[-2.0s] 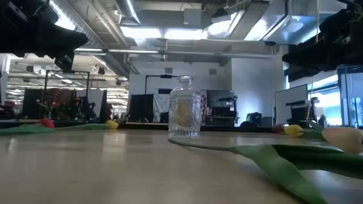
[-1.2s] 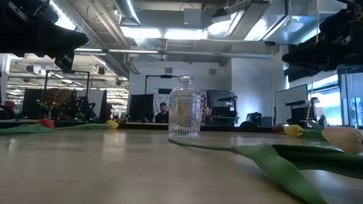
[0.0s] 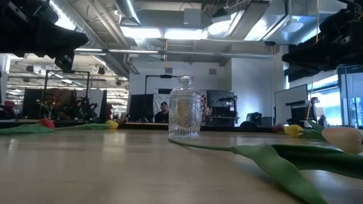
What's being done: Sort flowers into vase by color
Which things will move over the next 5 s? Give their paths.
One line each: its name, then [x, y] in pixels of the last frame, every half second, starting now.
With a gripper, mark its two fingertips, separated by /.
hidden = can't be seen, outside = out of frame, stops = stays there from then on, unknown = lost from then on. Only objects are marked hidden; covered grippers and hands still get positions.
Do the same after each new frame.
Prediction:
yellow tulip: [309, 131] [309, 131] [309, 131] [309, 131] [309, 131] [308, 132] [249, 92] [202, 56] [190, 47] [187, 51] [188, 45]
robot's right gripper: [283, 59]/[283, 60] [283, 57]/[283, 58] [274, 78]/[273, 82] [283, 107]/[289, 106] [309, 124]/[318, 122] [303, 138]/[309, 136] [250, 104]/[251, 104] [193, 26]/[193, 26] [190, 30]/[190, 30] stops

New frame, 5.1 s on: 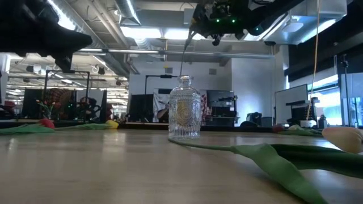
yellow tulip: [188, 44] [188, 51] [189, 62] [194, 69] stops
yellow tulip: [89, 126] [89, 126] [89, 126] [89, 126] [89, 126] [89, 126] [89, 126] [108, 100] [149, 48] [170, 32] [177, 46]
red tulip: [22, 127] [22, 127] [22, 127] [22, 127] [22, 127] [22, 127] [23, 127] [31, 128] [40, 128] stops
robot's left gripper: [91, 42]/[90, 40] [104, 64]/[104, 63] [109, 80]/[111, 80] [97, 94]/[103, 94] [92, 103]/[98, 103] [90, 118]/[97, 119] [97, 126]/[100, 127] [108, 108]/[108, 108] [155, 22]/[155, 22] [172, 21]/[172, 21] [177, 34]/[177, 34]
robot's right gripper: [190, 29]/[190, 29] [187, 38]/[188, 39] [183, 52]/[187, 54] [190, 60]/[201, 64] [194, 62]/[205, 67] [200, 64]/[211, 67] [207, 65]/[217, 68] [219, 36]/[228, 40] [210, 4]/[217, 12] [212, 23]/[220, 27] [213, 24]/[222, 28]

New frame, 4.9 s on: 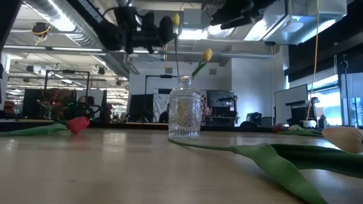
yellow tulip: [176, 44] [181, 56] [187, 74] stops
dark red tulip: [304, 131] [304, 131] [304, 131] [304, 131] [304, 131] [297, 126] [281, 114] [214, 7] [199, 6] [194, 28] [196, 36]
robot's left gripper: [176, 32]/[176, 32] [181, 45]/[181, 45] [176, 61]/[178, 59] [144, 14]/[141, 8] [85, 23]/[73, 14] [73, 19]/[59, 9] [73, 15]/[58, 4] [93, 7]/outside [73, 73]/[70, 67] [58, 100]/[58, 99] [52, 131]/[54, 133]
robot's right gripper: [213, 24]/[222, 28] [215, 29]/[224, 32] [227, 40]/[236, 43] [262, 86]/[276, 82] [277, 126]/[287, 122] [284, 131]/[288, 130] [255, 100]/[255, 100] outside outside outside outside

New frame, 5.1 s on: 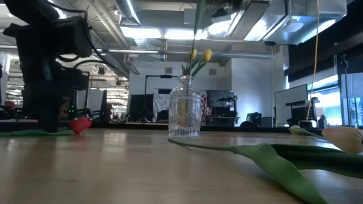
dark red tulip: [197, 37] [198, 43] [198, 49] stops
red tulip: [41, 130] [90, 75] [138, 20] [158, 13] [170, 18] [178, 37] [175, 52] [170, 54] stops
robot's left gripper: [52, 134]/[54, 136] [74, 124]/[74, 124] [151, 4]/[151, 3] outside outside [178, 16]/[178, 13] [153, 20]/[151, 15] outside outside outside outside

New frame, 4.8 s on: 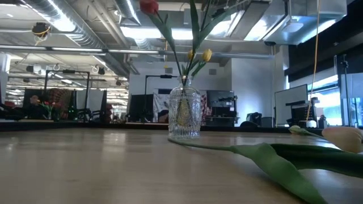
dark red tulip: [199, 50] [199, 50] [199, 50] [199, 51] [200, 52] [200, 52] [200, 52] [200, 54] [200, 55] [201, 57] [198, 56]
tulip with broad green leaves: [295, 160] [295, 160] [296, 155] [265, 96] [233, 37] [205, 15] [178, 3] [180, 9] [181, 15] [181, 27] [185, 25]
robot's right gripper: outside outside outside/[304, 138] [311, 170]/[262, 153] [234, 24]/[227, 24] outside outside outside outside outside outside

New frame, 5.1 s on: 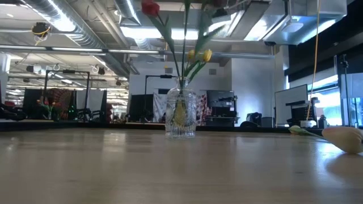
dark red tulip: [197, 56] [194, 56] [197, 58] [185, 63] [183, 66] [184, 67] [184, 67] [192, 66] [203, 65] stops
red tulip: [170, 56] [168, 57] [171, 56] [166, 52] [165, 51] [165, 51] [169, 56] [175, 59] [181, 61] stops
tulip with broad green leaves: [187, 23] [196, 25] [188, 34] [185, 41] [184, 42] [184, 42] [183, 42] [185, 42] [187, 42] [191, 42] [193, 42]
burgundy tulip: hidden [20, 152] [34, 7] [48, 8] [99, 7] hidden [175, 11] stops
clear glass vase: [181, 109] [181, 109] [181, 109] [177, 109] [176, 109] [176, 109] [176, 109] [184, 109] [193, 109] stops
robot's left gripper: outside outside [57, 7]/[57, 7] outside outside outside outside outside outside outside outside
robot's right gripper: outside outside outside [191, 12]/[204, 22] [192, 19]/[203, 31] outside/[215, 10] outside outside outside outside outside

